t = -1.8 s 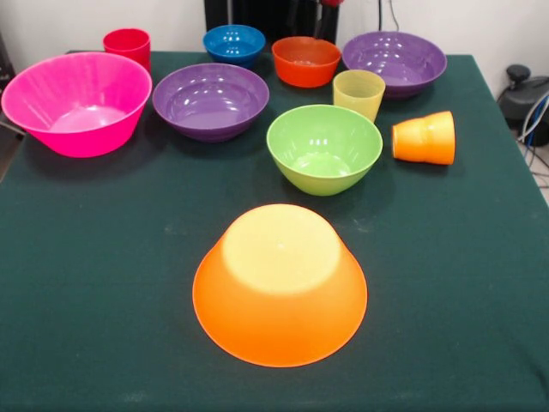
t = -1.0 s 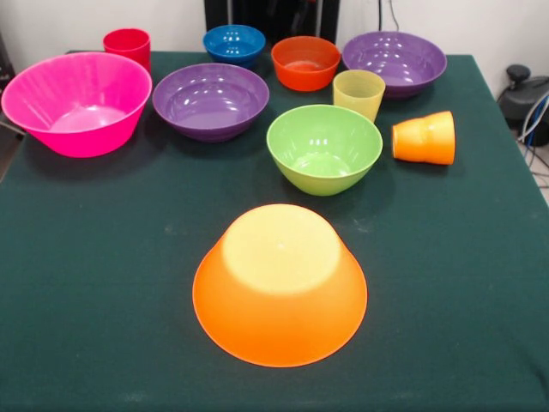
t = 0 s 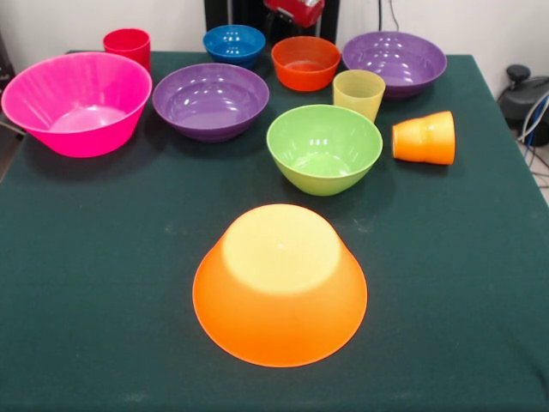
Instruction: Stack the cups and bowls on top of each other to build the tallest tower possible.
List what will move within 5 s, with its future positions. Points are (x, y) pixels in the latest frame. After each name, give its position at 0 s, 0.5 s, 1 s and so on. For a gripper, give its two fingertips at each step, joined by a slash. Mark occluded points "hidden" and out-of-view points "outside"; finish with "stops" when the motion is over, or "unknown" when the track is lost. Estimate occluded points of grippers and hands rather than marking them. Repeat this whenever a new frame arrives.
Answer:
small red-orange bowl: (306, 64) (306, 64) (306, 67) (308, 72) (310, 77) (311, 79) (311, 80) (310, 83) (309, 88) stops
gripper: (287, 54)/(270, 45) (286, 55)/(268, 45) (284, 57)/(268, 45) (290, 60)/(274, 49) (303, 66)/(287, 56) (310, 67)/(294, 57) (307, 62)/(291, 51) (311, 62)/(295, 51) (318, 62)/(301, 51) stops

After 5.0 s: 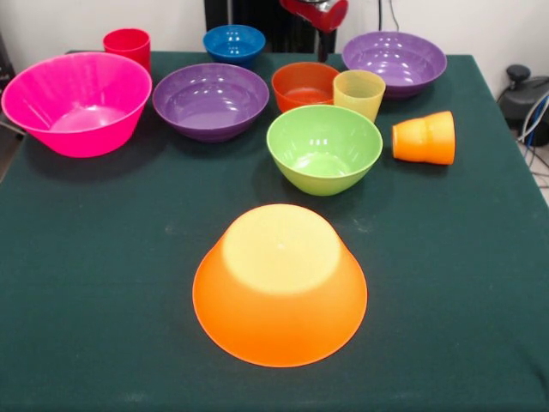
small red-orange bowl: (308, 91) (308, 91) (308, 91) (308, 91) (308, 91) (313, 67) (308, 55) (300, 52) (300, 53) (308, 56) (312, 60)
gripper: (320, 59)/(302, 48) (319, 59)/(301, 48) (314, 67)/(295, 56) (307, 70)/(288, 58) (313, 73)/(294, 63) (314, 75)/(294, 66) (299, 72)/(280, 63) (285, 70)/(267, 61) (281, 70)/(263, 60) (288, 71)/(270, 61) (294, 73)/(276, 62)

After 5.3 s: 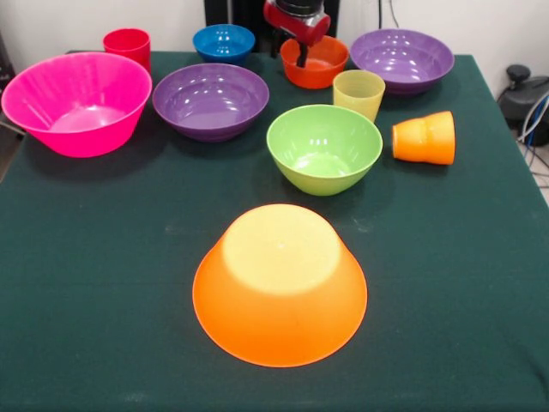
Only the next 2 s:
small red-orange bowl: (314, 62) (321, 63) (327, 66) (320, 71) (301, 78)
shallow purple bowl: (402, 61) (407, 62) (414, 63) stops
gripper: (297, 72)/(279, 61) (296, 70)/(293, 69) (298, 67)/(297, 67) (289, 70)/(289, 70) (268, 69)/(268, 69)

